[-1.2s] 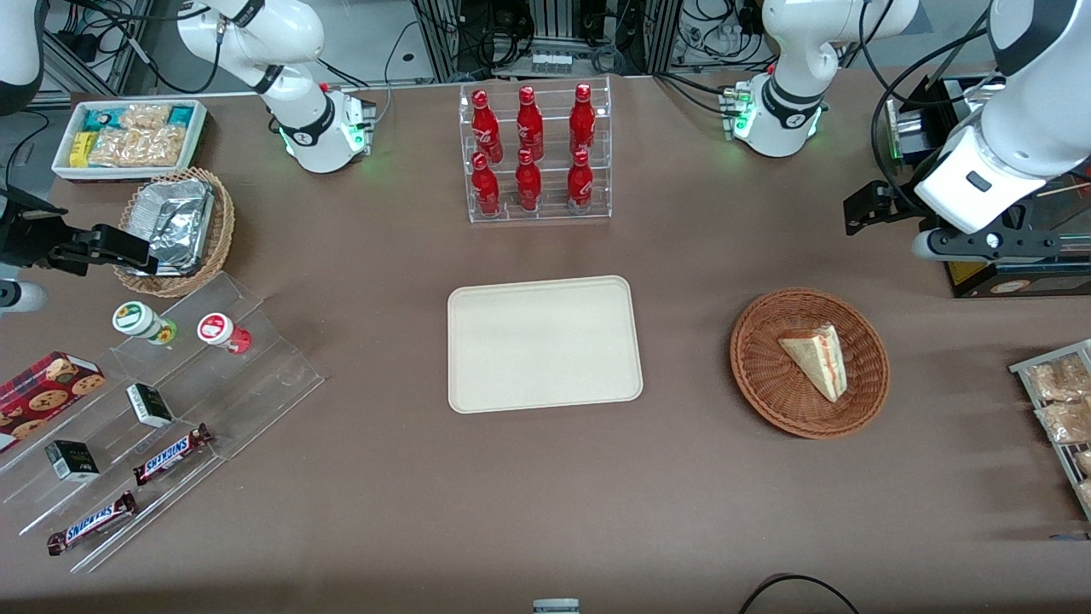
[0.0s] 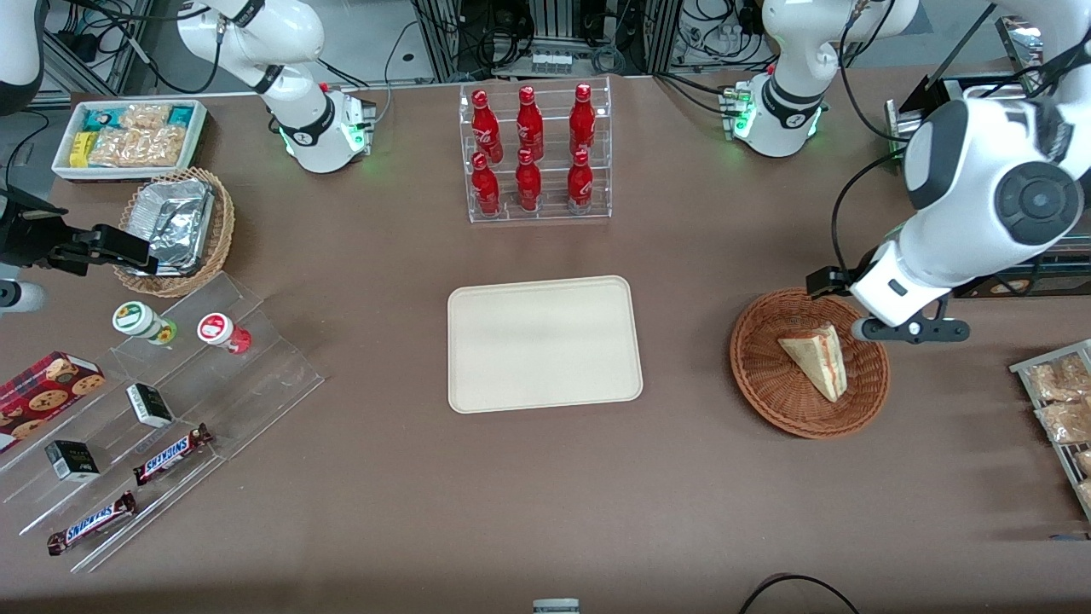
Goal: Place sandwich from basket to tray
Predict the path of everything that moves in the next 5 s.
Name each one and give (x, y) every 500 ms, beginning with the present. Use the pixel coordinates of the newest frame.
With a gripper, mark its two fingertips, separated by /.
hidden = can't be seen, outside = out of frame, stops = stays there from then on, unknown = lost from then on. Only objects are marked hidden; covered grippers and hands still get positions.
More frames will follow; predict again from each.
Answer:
triangular sandwich: (818, 360) (818, 360) (818, 360) (818, 360) (818, 360) (819, 360) (822, 360) (821, 359) (738, 353) (626, 346) (580, 343)
gripper: (816, 295)/(874, 296) (806, 312)/(859, 311) (815, 332)/(859, 310) (810, 347)/(848, 319) (808, 354)/(845, 327) (810, 358)/(846, 331) (808, 353)/(832, 333) (821, 345)/(831, 337) (736, 328)/(744, 325) (623, 318)/(631, 317) (563, 319)/(571, 318)

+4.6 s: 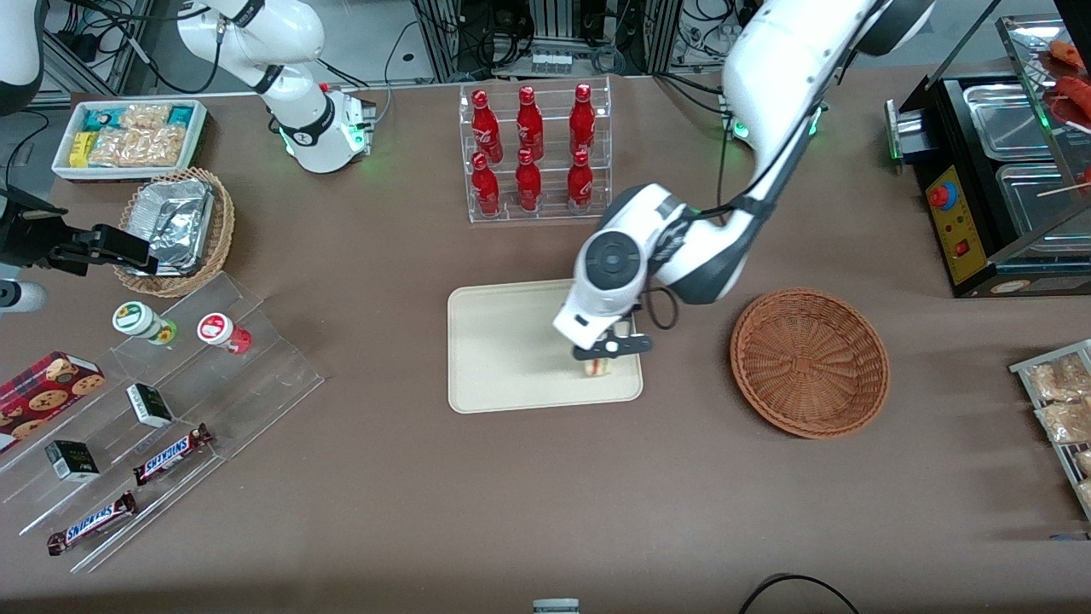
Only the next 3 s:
triangular sandwich: (593, 345) (575, 342) (557, 340) stops
gripper: (600, 318)/(608, 317) (555, 320)/(563, 318) (552, 320)/(559, 318) (537, 325)/(566, 319) (537, 329)/(585, 317) (623, 349)/(677, 340) (719, 331)/(778, 329)

